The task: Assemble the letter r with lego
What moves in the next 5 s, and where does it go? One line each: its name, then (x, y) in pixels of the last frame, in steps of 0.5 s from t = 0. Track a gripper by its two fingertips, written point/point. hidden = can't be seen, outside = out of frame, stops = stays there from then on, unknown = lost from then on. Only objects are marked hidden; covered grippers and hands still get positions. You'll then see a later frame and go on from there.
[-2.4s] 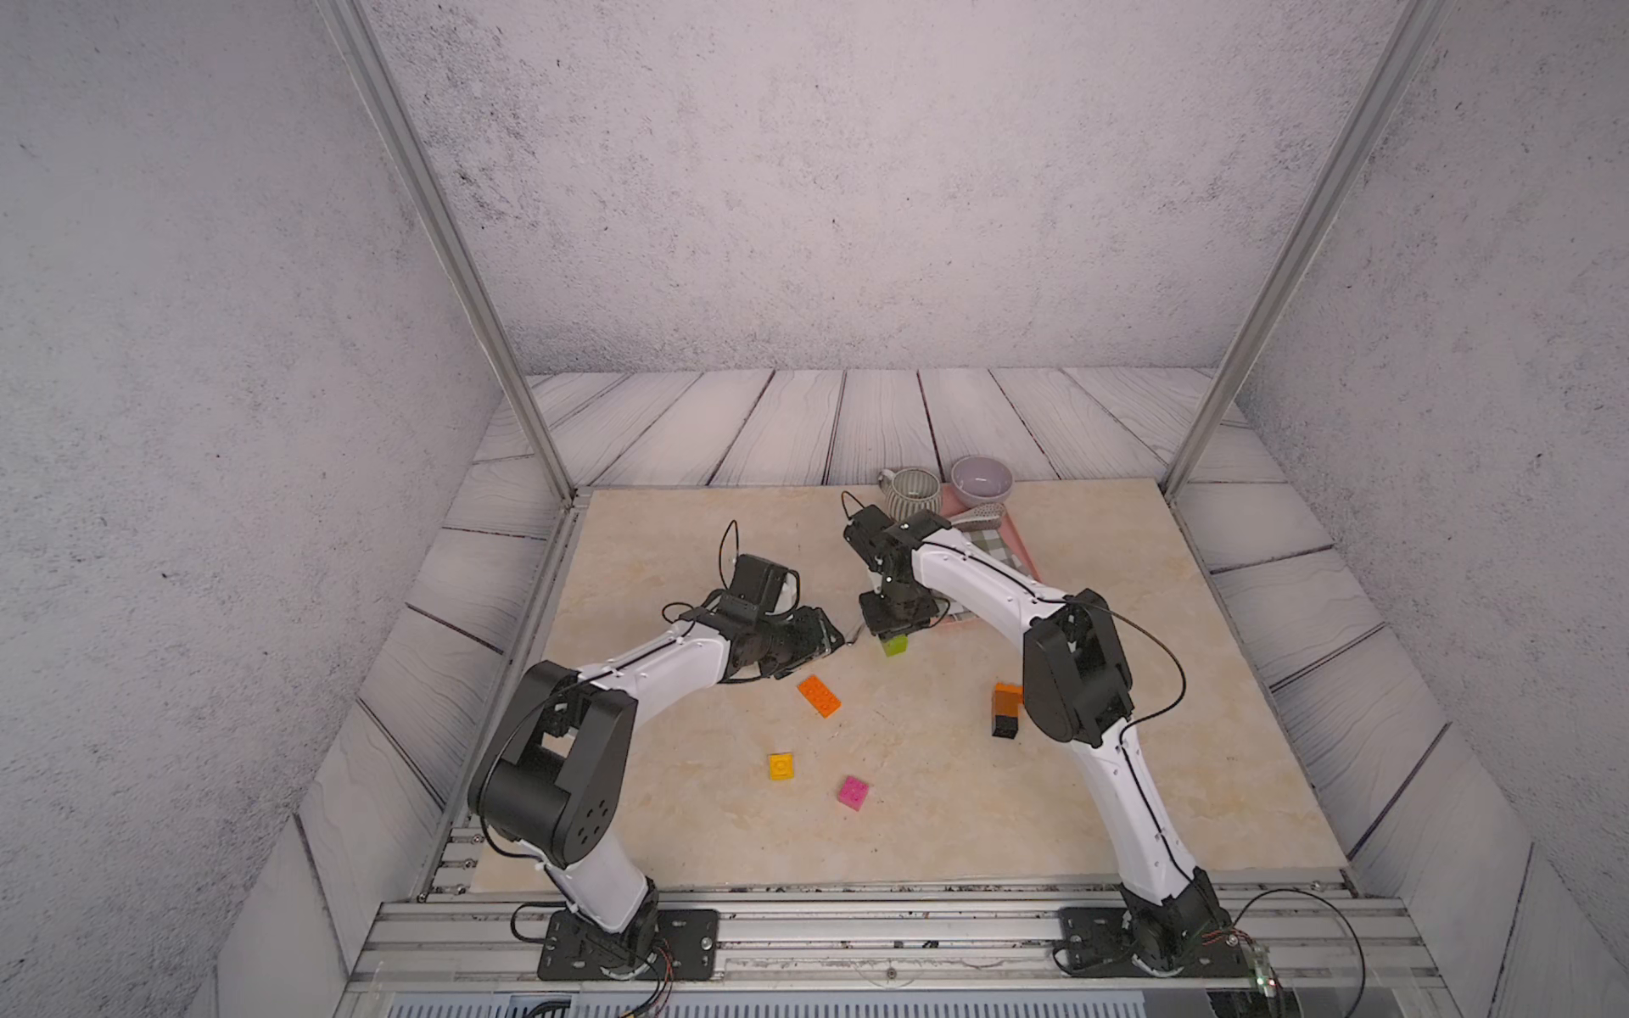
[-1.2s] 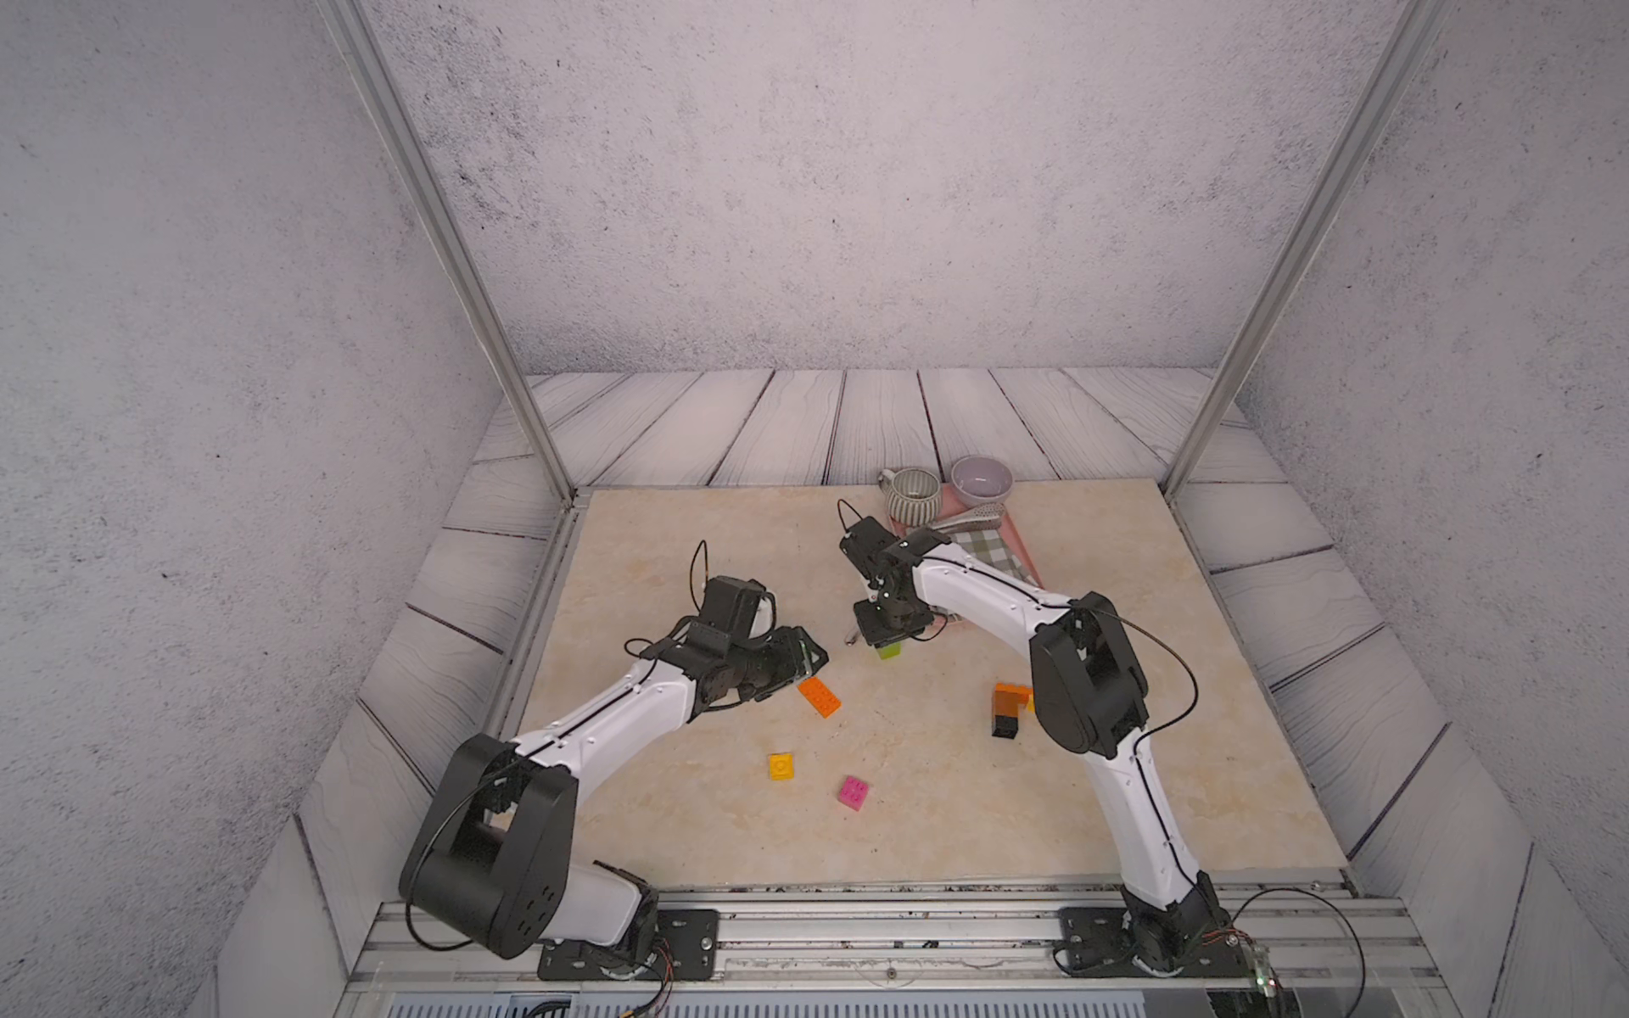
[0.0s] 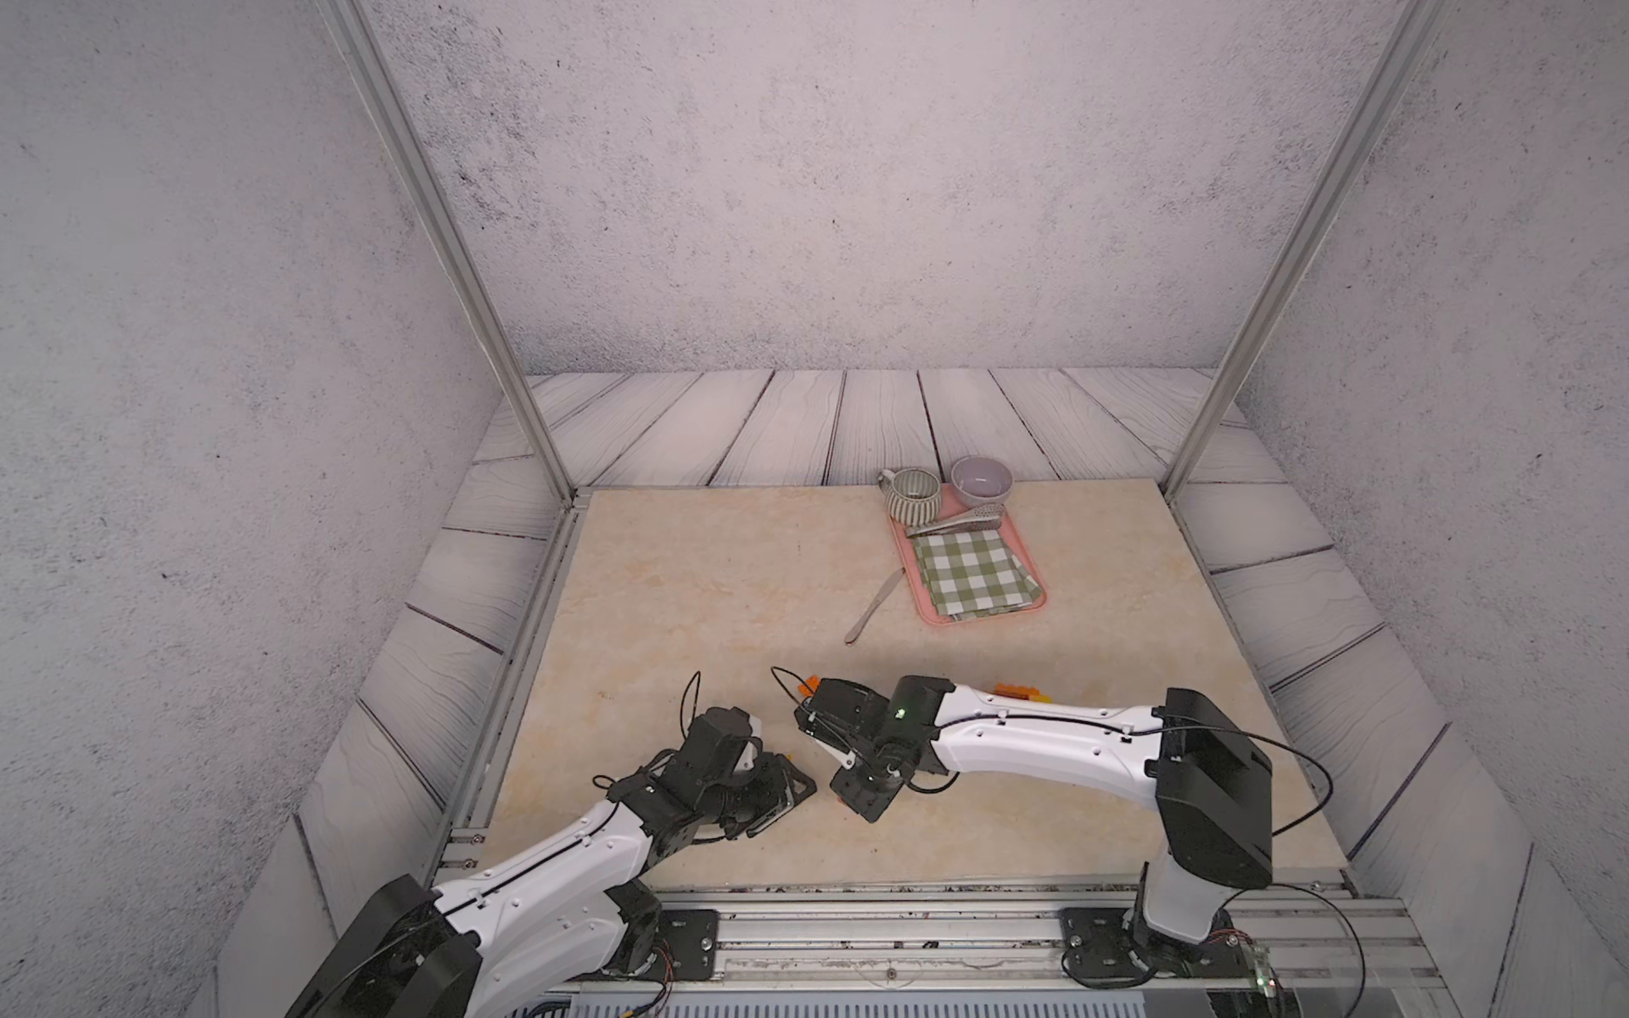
yellow lego brick: hidden (781, 763) (781, 763) (781, 763) (781, 763) (781, 763) (781, 763) (781, 763) hidden hidden (807, 662)
robot's left gripper: (793, 803)/(814, 787) (786, 807)/(808, 791) (782, 807)/(804, 790) (778, 805)/(801, 789) (762, 791)/(783, 775) (743, 753)/(783, 739) (732, 742)/(769, 729) (751, 767)/(803, 763) (762, 768)/(803, 767) (773, 767)/(797, 767) (786, 688)/(806, 682)
robot's right gripper: (855, 794)/(870, 775) (849, 795)/(863, 774) (846, 795)/(858, 774) (846, 799)/(858, 779) (848, 801)/(861, 782) (859, 762)/(875, 747) (848, 753)/(887, 719) (862, 681)/(907, 662) (880, 705)/(924, 687) (885, 706)/(929, 688) (895, 668)/(942, 637)

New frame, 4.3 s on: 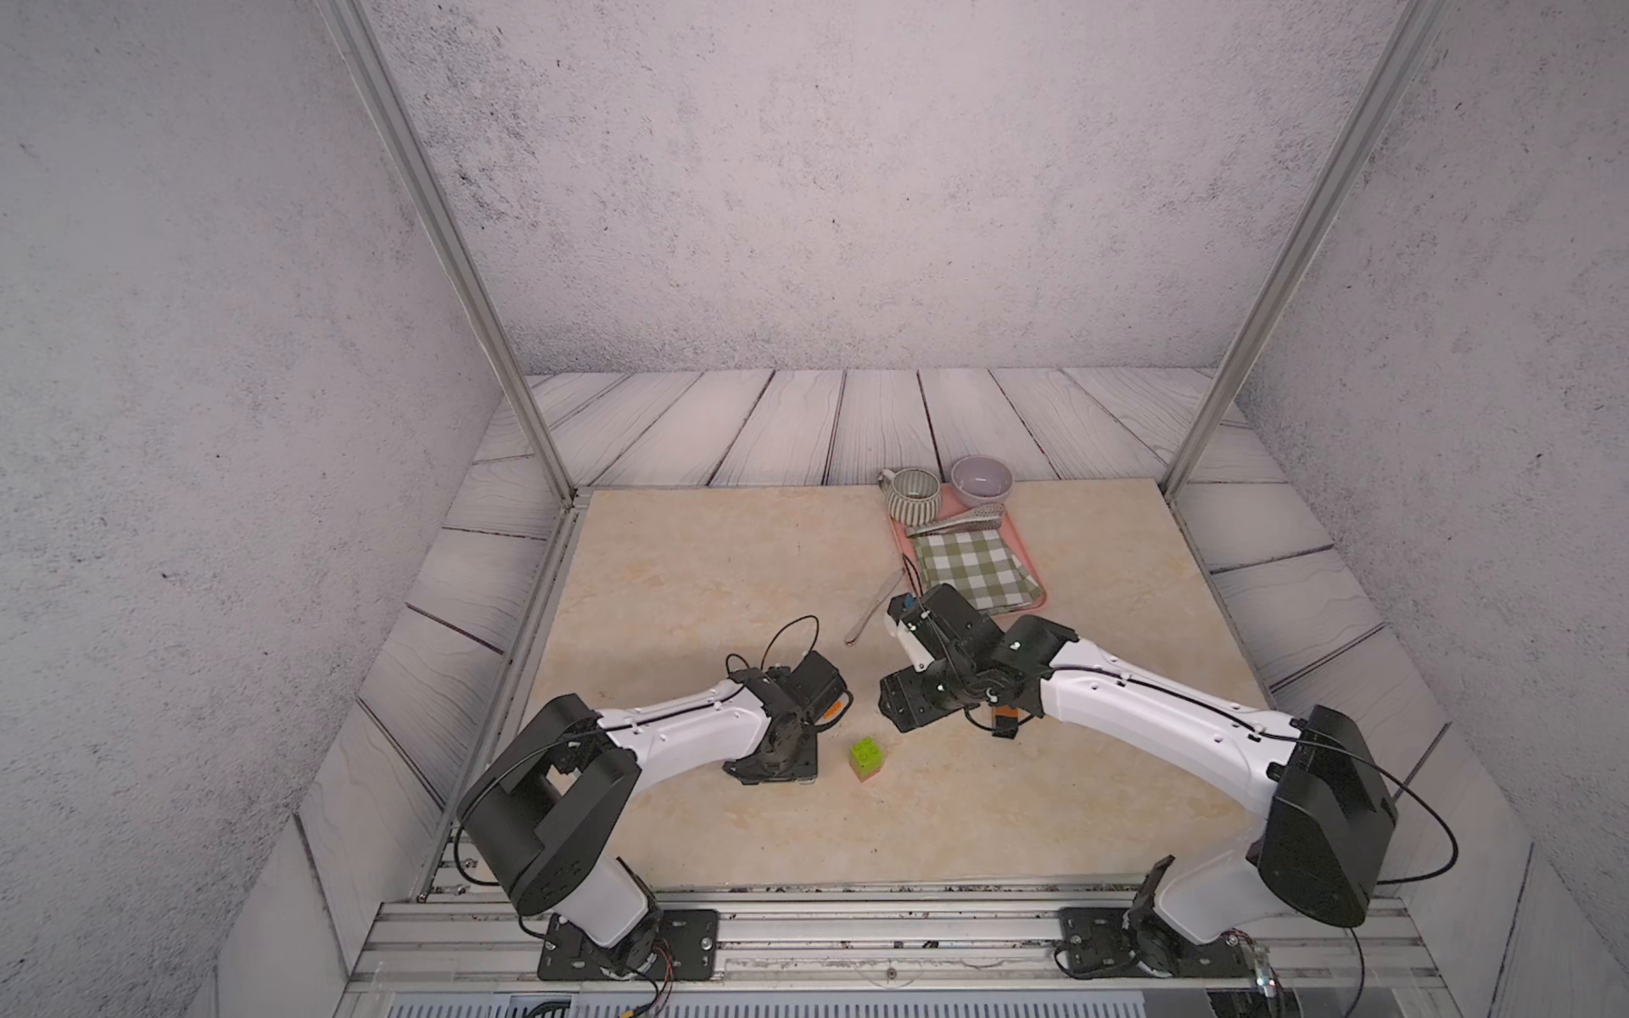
yellow lego brick: hidden hidden (810, 657) (823, 634) (837, 610) (833, 628) (882, 758) (1011, 860) (1085, 880) stops
robot's left gripper: (765, 771)/(799, 771) (774, 743)/(797, 742) (827, 649)/(837, 641) (847, 606)/(847, 597) (844, 603)/(843, 595) (841, 602)/(840, 588) (798, 625)/(820, 602) (761, 720)/(807, 709) (781, 745)/(829, 743) (800, 749)/(845, 757) (823, 754)/(865, 767)
robot's right gripper: (883, 706)/(926, 688) (892, 682)/(942, 659) (871, 683)/(889, 627) (864, 636)/(856, 575) (848, 622)/(840, 583) (843, 613)/(837, 589) (869, 618)/(871, 615) (928, 679)/(957, 664) (975, 716)/(1018, 715) (1042, 787)/(1087, 800) (1079, 840)/(1113, 862)

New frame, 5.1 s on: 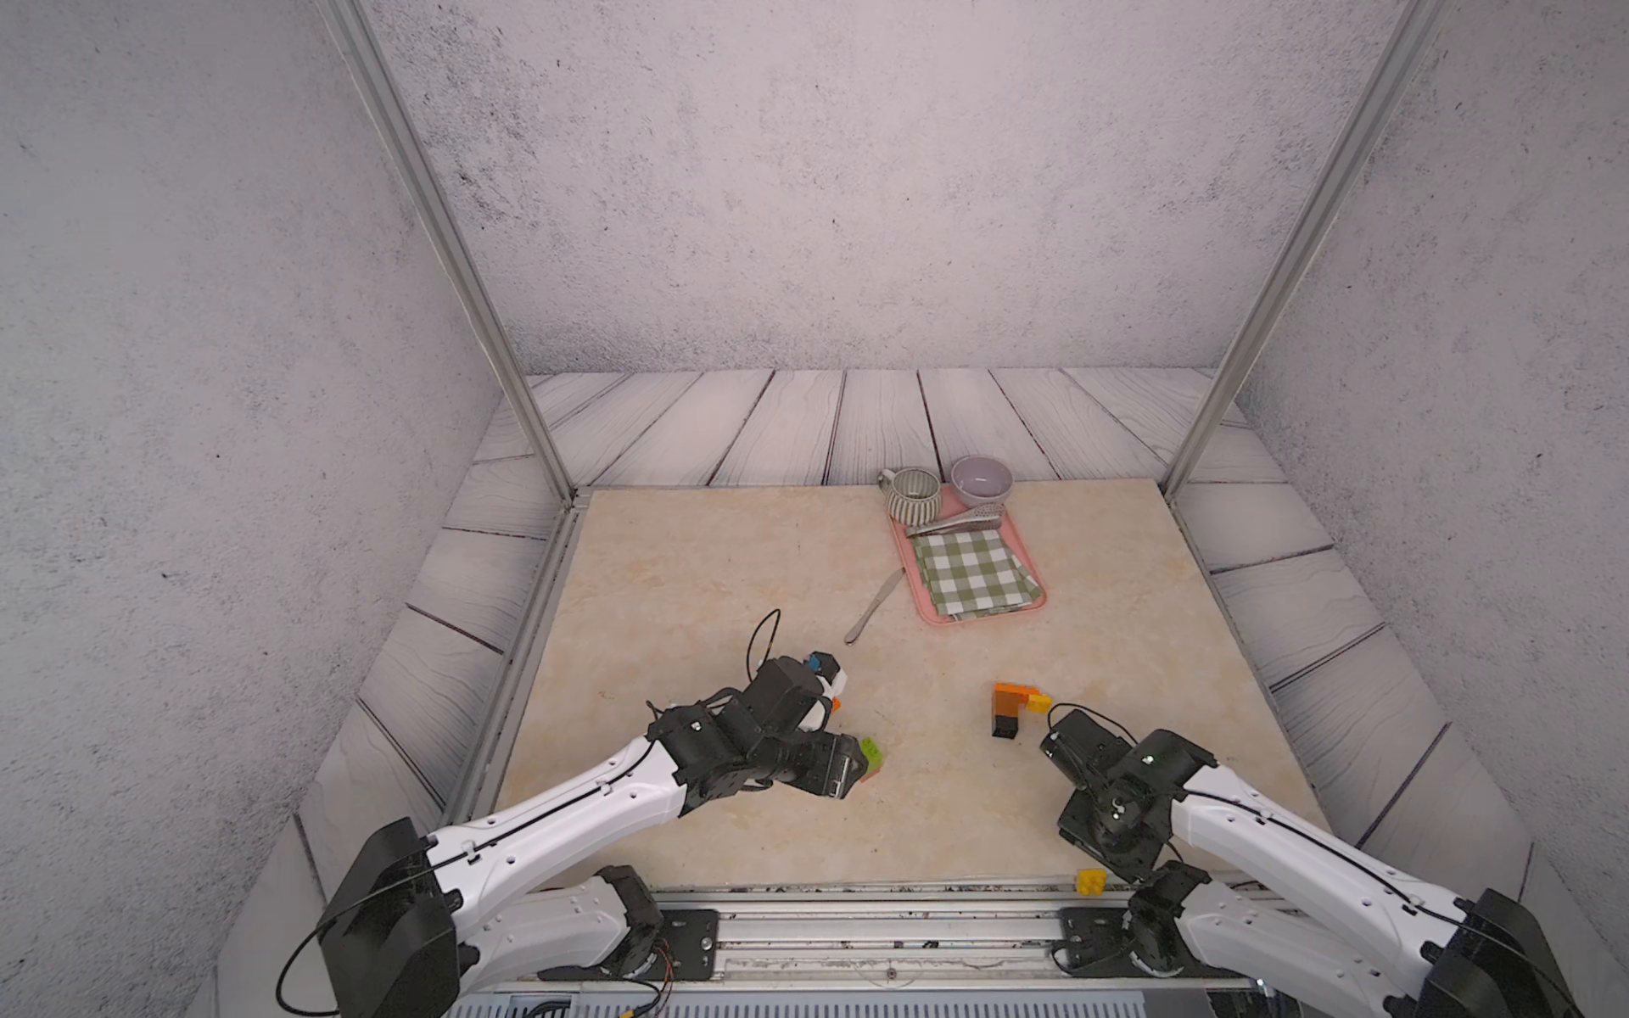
yellow lego brick: (1089, 881) (1089, 881) (1089, 881) hidden hidden hidden hidden (1041, 723) (1039, 725) (1051, 720) hidden
robot's left gripper: (823, 754)/(865, 768) (834, 757)/(873, 774) (848, 756)/(884, 776) (853, 753)/(888, 773) (854, 751)/(889, 772) (841, 744)/(877, 761) (796, 732)/(838, 740) (820, 725)/(862, 740) (818, 725)/(860, 740) (821, 717)/(862, 729) (793, 688)/(829, 676)
robot's right gripper: (1079, 841)/(1112, 865) (1080, 851)/(1108, 877) (1078, 861)/(1102, 887) (1080, 875)/(1093, 889) (1081, 873)/(1092, 885) (1079, 820)/(1081, 821) (1036, 757)/(1063, 772) (1033, 720)/(1065, 733) (1023, 723)/(1055, 733) (1043, 718)/(1065, 724) (918, 715)/(936, 708)

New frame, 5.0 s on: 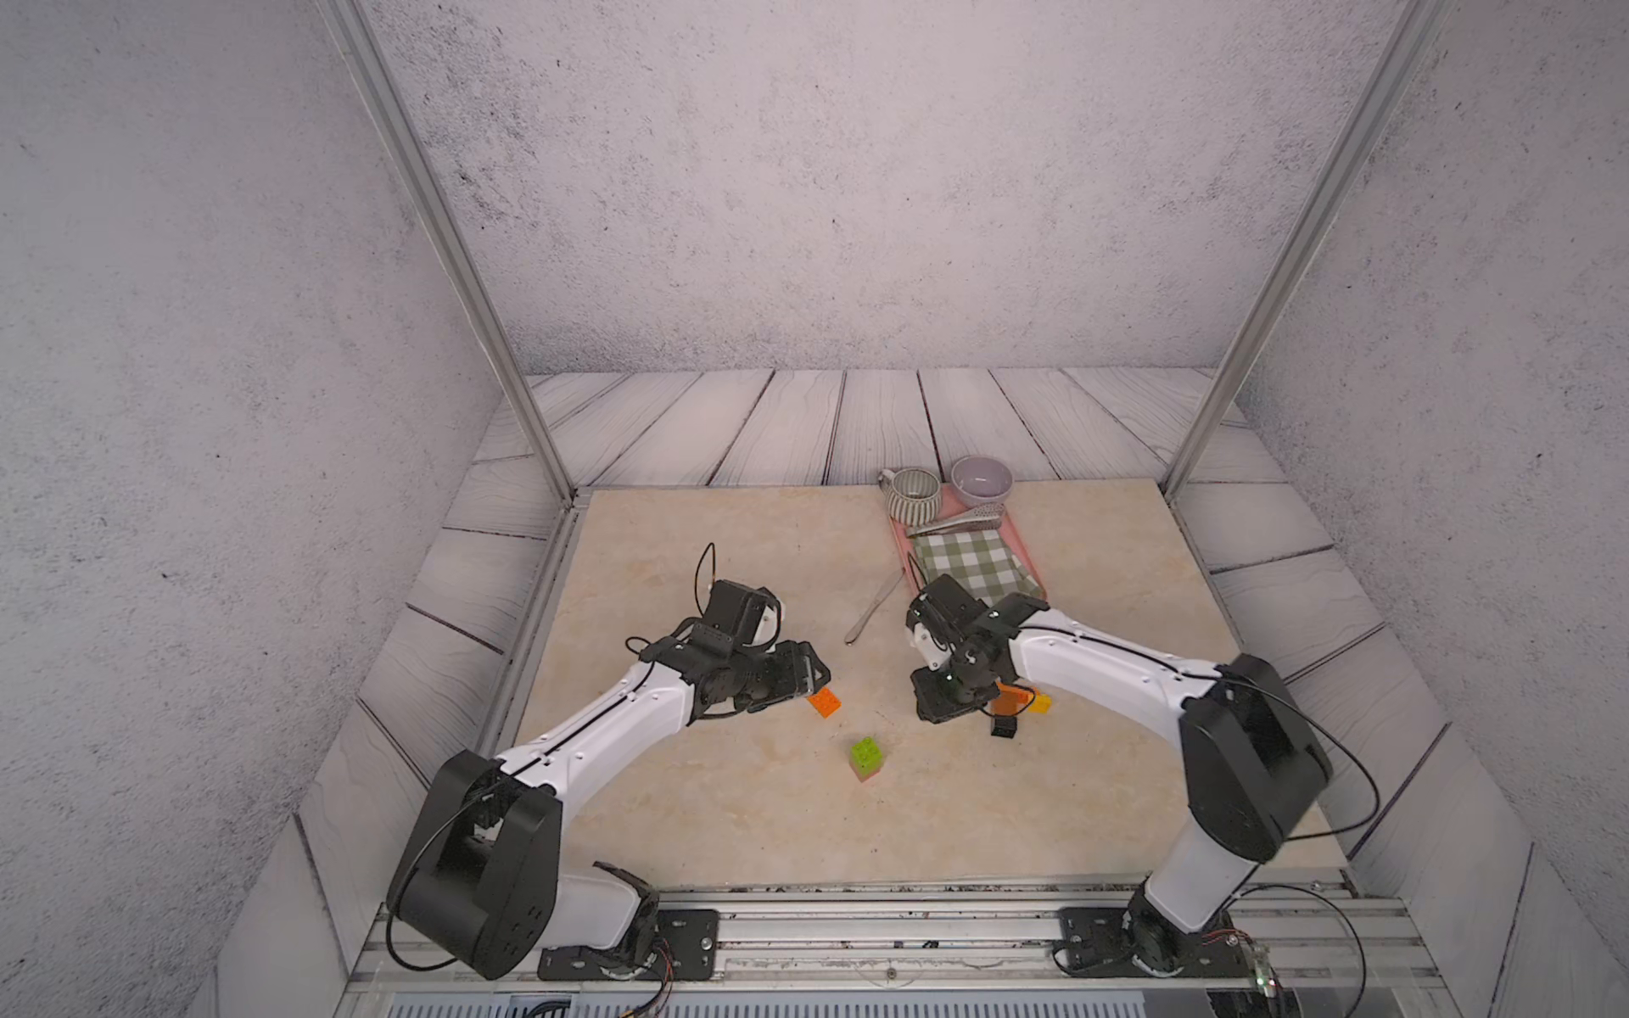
long orange lego brick: (817, 695) (817, 695) (818, 695) (822, 697) (825, 697) (846, 691) (929, 697) hidden hidden hidden (939, 733)
robot's left gripper: (793, 688)/(829, 677) (784, 688)/(819, 673) (733, 689)/(754, 661) (724, 684)/(740, 655) (725, 686)/(741, 658) (724, 692)/(743, 664) (838, 671)/(860, 658) (879, 681)/(893, 674) (883, 688)/(895, 681) stops
robot's right gripper: (921, 713)/(940, 707) (899, 725)/(933, 706) (814, 686)/(847, 662) (809, 702)/(838, 680) (810, 708)/(833, 690) (826, 712)/(841, 700) (930, 726)/(945, 712) (931, 736)/(945, 723) stops

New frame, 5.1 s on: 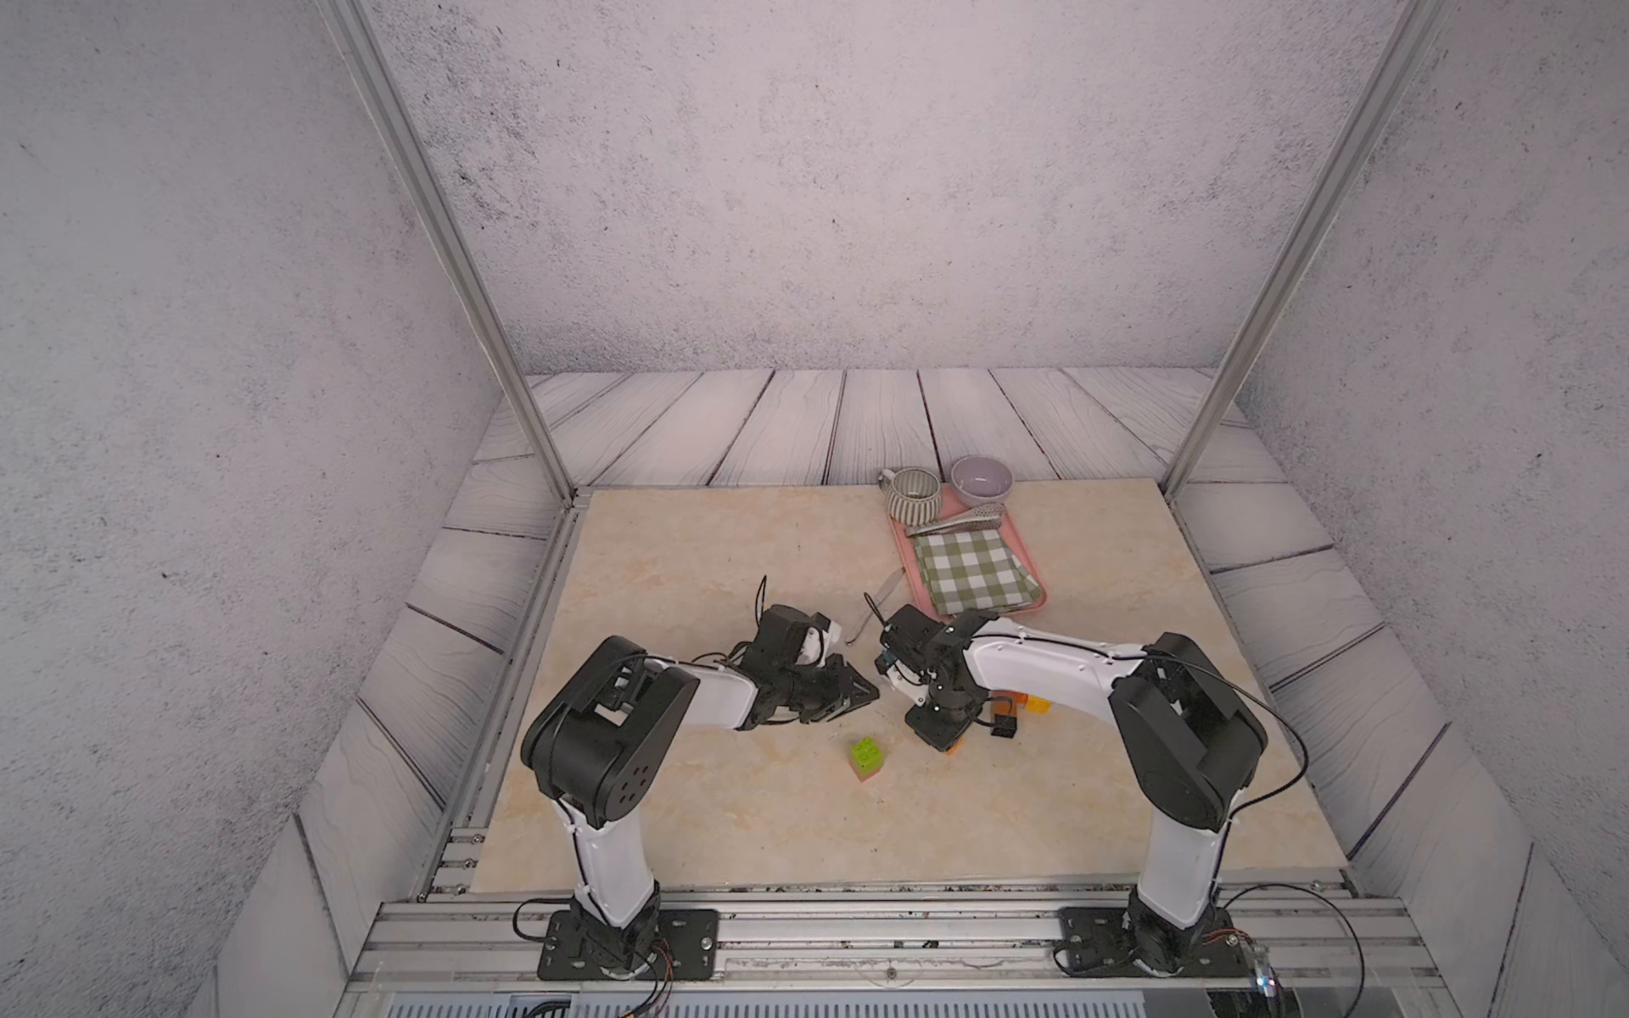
lime green lego brick: (865, 756) (865, 756) (865, 756) (865, 756) (865, 756) (865, 756) (865, 756) hidden hidden hidden (954, 758)
long orange lego brick: (939, 733) (939, 733) (893, 690) hidden hidden hidden hidden hidden hidden hidden hidden
robot's left gripper: (871, 698)/(878, 693) (837, 686)/(845, 682) (807, 732)/(816, 727) (818, 747)/(825, 743) (833, 760)/(840, 756) (834, 762)/(841, 758) (834, 763)/(841, 759) (834, 764)/(841, 760) (829, 757)/(836, 753) (817, 740)/(826, 736) (815, 751)/(823, 747)
robot's right gripper: (933, 744)/(947, 728) (937, 742)/(950, 727) (891, 708)/(907, 694) (853, 747)/(871, 733) (858, 747)/(877, 735) (854, 749)/(873, 737) (852, 748)/(871, 736) (853, 751)/(872, 741) (857, 752)/(878, 743) (904, 735)/(926, 727) (936, 743)/(956, 733)

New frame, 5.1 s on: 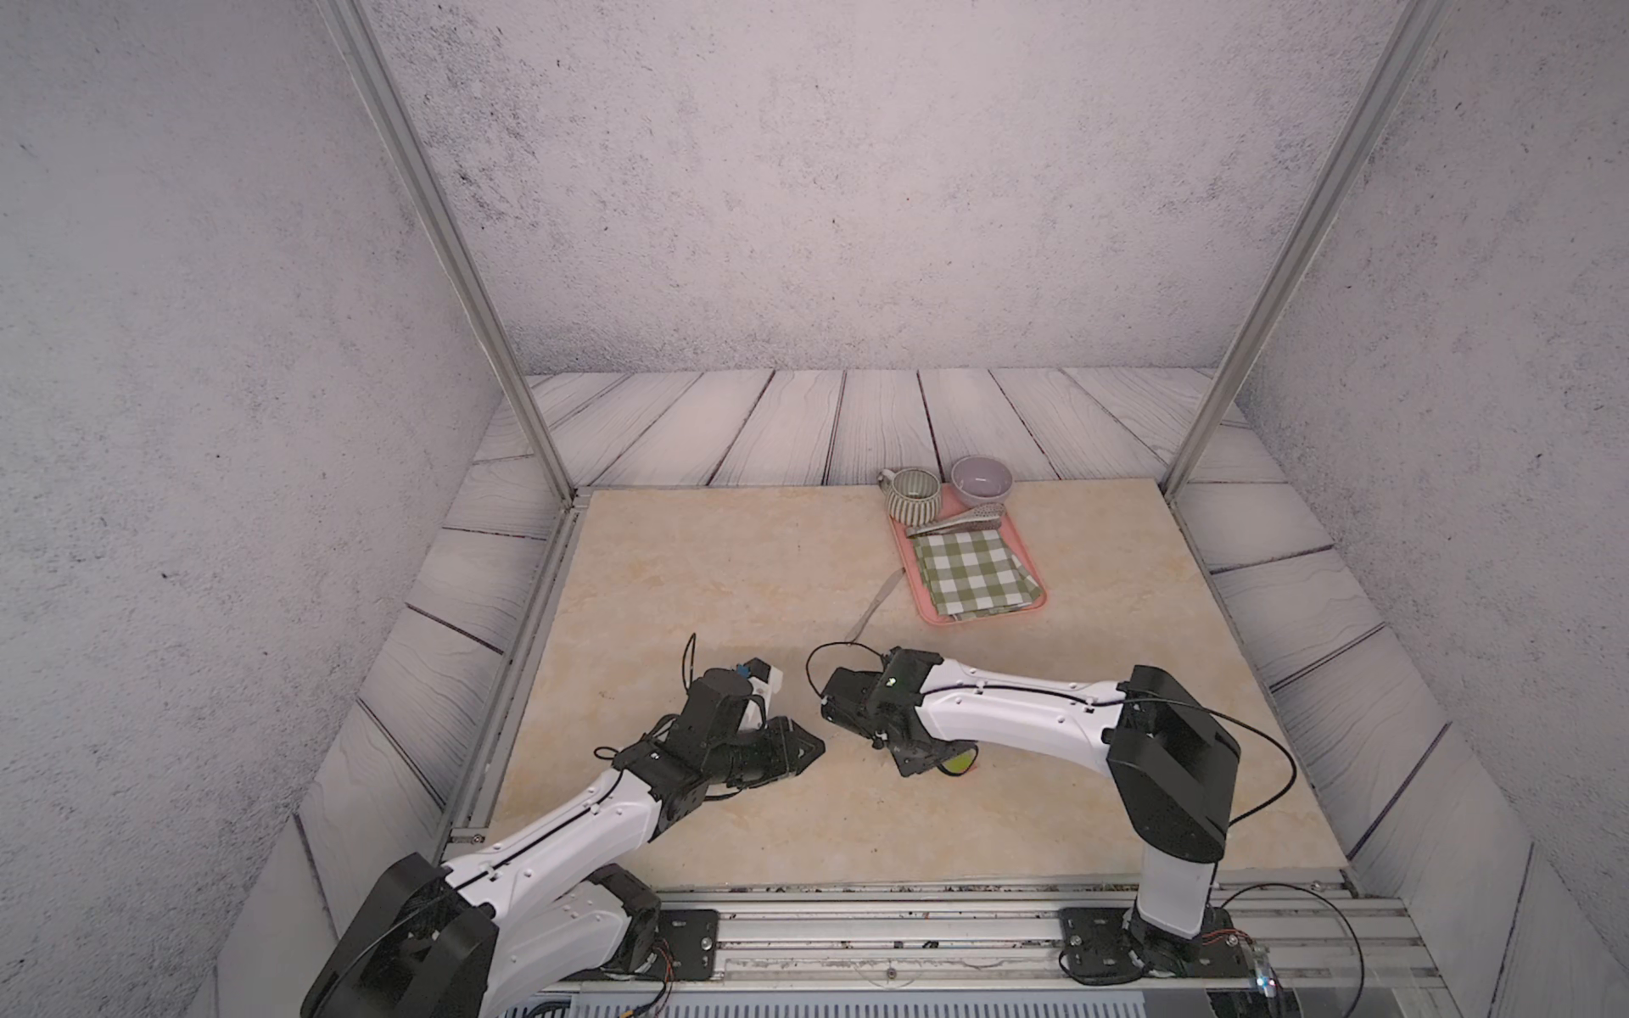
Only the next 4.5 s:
lime green lego brick: (954, 758) (947, 761) (947, 763) (931, 765) (915, 766) stops
pink lego brick: hidden (967, 758) (967, 761) (940, 775) (912, 789) (900, 789) stops
yellow lego brick: hidden hidden (926, 730) hidden hidden (949, 779) stops
robot's left gripper: (814, 751)/(823, 747) (814, 751)/(823, 748) (859, 773)/(869, 774) (856, 775)/(867, 777) (849, 770)/(861, 772) (773, 713)/(833, 714) (625, 657)/(696, 655) (633, 638)/(697, 642) (626, 620)/(688, 618) (627, 623)/(688, 620)
robot's right gripper: (934, 743)/(957, 732) (901, 747)/(939, 732) (974, 727)/(986, 725) (973, 751)/(983, 749) (933, 791)/(942, 789) (928, 724)/(968, 715) (1113, 641)/(1184, 663) (1094, 626)/(1157, 641) (1059, 625)/(1118, 627) (1055, 623)/(1114, 623)

